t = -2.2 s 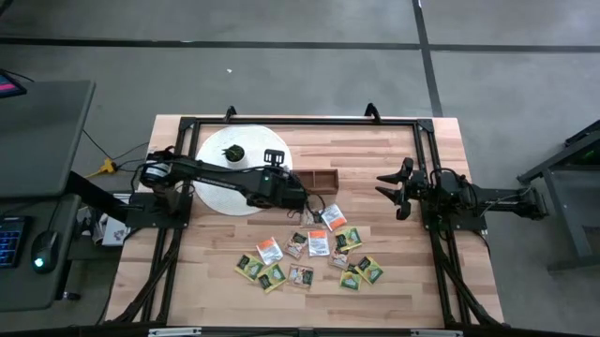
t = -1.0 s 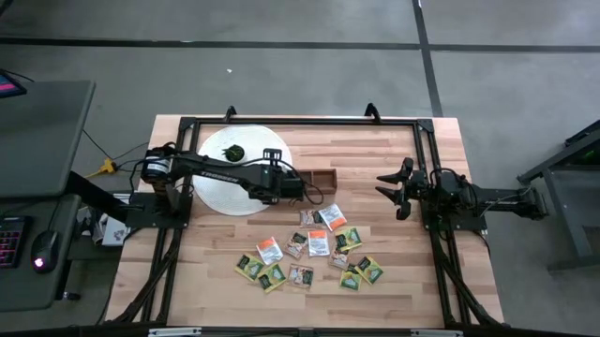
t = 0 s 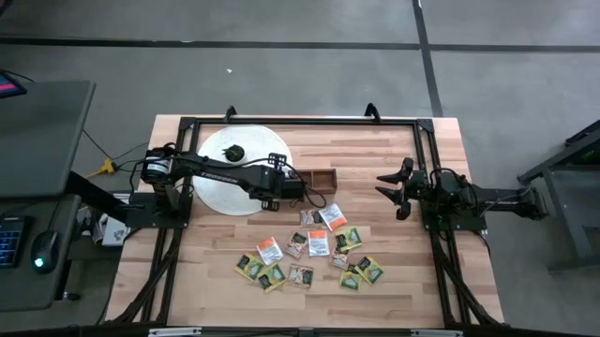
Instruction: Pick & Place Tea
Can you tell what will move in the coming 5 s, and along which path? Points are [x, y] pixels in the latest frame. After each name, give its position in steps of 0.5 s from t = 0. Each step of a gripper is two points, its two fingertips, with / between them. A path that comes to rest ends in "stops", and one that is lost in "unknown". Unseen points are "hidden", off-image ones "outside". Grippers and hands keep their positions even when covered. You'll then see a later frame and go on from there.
robot's left gripper: [278, 176]/[278, 177] [278, 174]/[276, 183] [279, 187]/[277, 200] [271, 232]/[272, 246] [277, 272]/[278, 286] [271, 290]/[280, 297] [280, 281]/[290, 287] [254, 266]/[261, 277] [246, 261]/[240, 272] [234, 258]/[229, 270] [239, 251]/[233, 262]

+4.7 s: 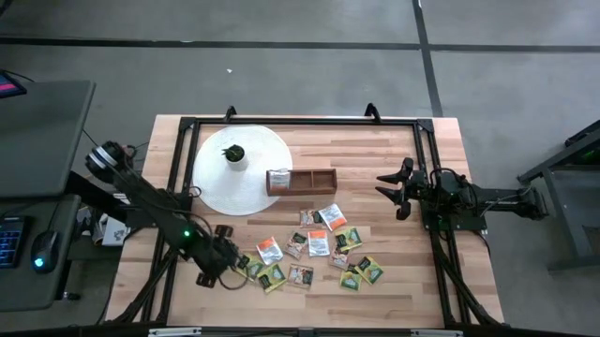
green tea packet: [249, 267] [249, 267] [251, 267] [252, 267] [254, 269] [256, 273] [257, 273] [261, 260] [273, 231] [283, 208] hidden
robot's left gripper: [232, 255]/[228, 267] [243, 252]/[236, 262] [246, 249]/[239, 264] [246, 255]/[236, 271] [246, 259]/[237, 274] [247, 262]/[243, 269] [247, 265]/[246, 265] [246, 245]/[246, 245] [263, 223]/[263, 223] [283, 184]/[283, 184] [301, 161]/[301, 161]

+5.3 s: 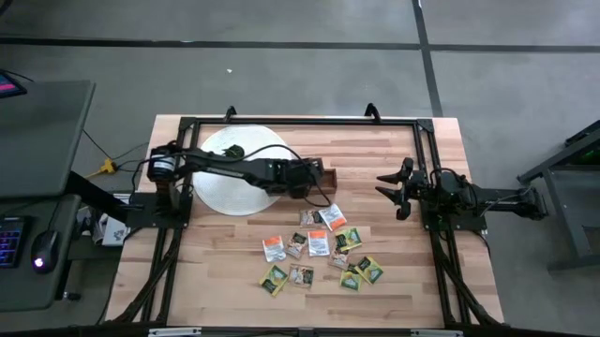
robot's left gripper: [305, 162]/[305, 162] [305, 167]/[305, 167] [298, 166]/[298, 166] [300, 168]/[300, 168] [303, 171]/[300, 171] [303, 163]/[295, 164] [306, 159]/[297, 160] [306, 149]/[300, 156] [290, 181]/[286, 191] [273, 218]/[273, 229] [251, 253]/[257, 263]

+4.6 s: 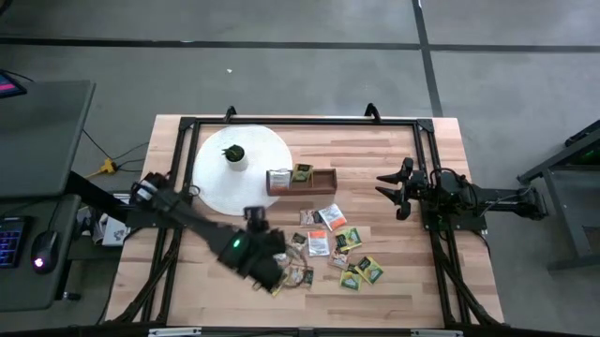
robot's left gripper: [268, 227]/[270, 238] [247, 256]/[254, 265] [266, 286]/[272, 293] [259, 279]/[265, 285] [251, 266]/[256, 270] [255, 273]/[260, 276] [259, 284]/[265, 287] [260, 284]/[266, 287] [260, 283]/[264, 285] [261, 283]/[261, 283] [268, 287]/[268, 287]

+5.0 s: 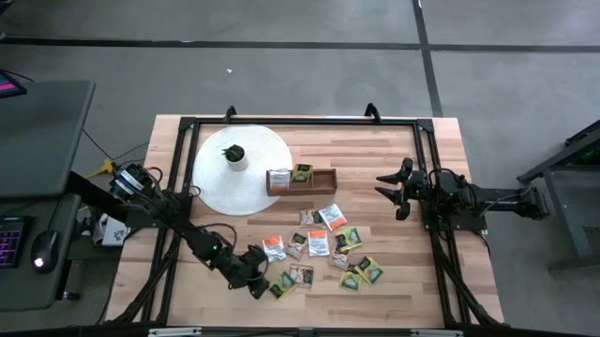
green tea packet: [282, 286] [278, 273] [284, 256] [290, 238] [286, 217] [285, 205] hidden hidden [298, 194] stops
robot's left gripper: [268, 287]/[268, 287] [262, 278]/[262, 278] [270, 252]/[270, 252] [275, 233]/[275, 233] [274, 207]/[274, 207] [282, 195]/[282, 195] [289, 184]/[289, 184] [291, 183]/[291, 183] [293, 185]/[293, 185] stops
robot's right gripper: [374, 187]/[375, 179] [374, 187]/[375, 179] [376, 185]/[376, 177] [381, 193]/[379, 184] [375, 188]/[374, 179] [347, 202]/[345, 192] [321, 202]/[321, 193] [306, 192]/[307, 184] [301, 193]/[301, 185] stops

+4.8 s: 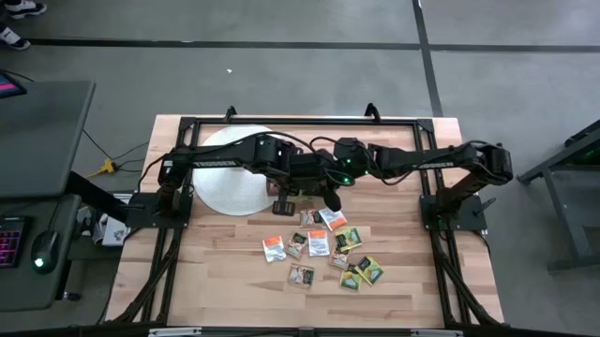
green tea packet: [300, 195] [301, 196] [301, 197] [302, 197] [304, 191] [305, 184] [304, 180] [303, 176] stops
robot's left gripper: [296, 188]/[296, 188] [296, 190]/[296, 190] [297, 190]/[297, 190] [298, 189]/[298, 189] [299, 188]/[298, 190] [290, 159]/[288, 173] [270, 154]/[271, 168] [264, 160]/[266, 173] [259, 158]/[262, 171] stops
robot's right gripper: [302, 194]/[301, 186] [298, 197]/[297, 188] [298, 196]/[297, 190] [297, 192]/[297, 192] [297, 191]/[297, 191] [302, 184]/[302, 184] [302, 162]/[302, 162] [305, 157]/[305, 157] [302, 164]/[302, 164] stops

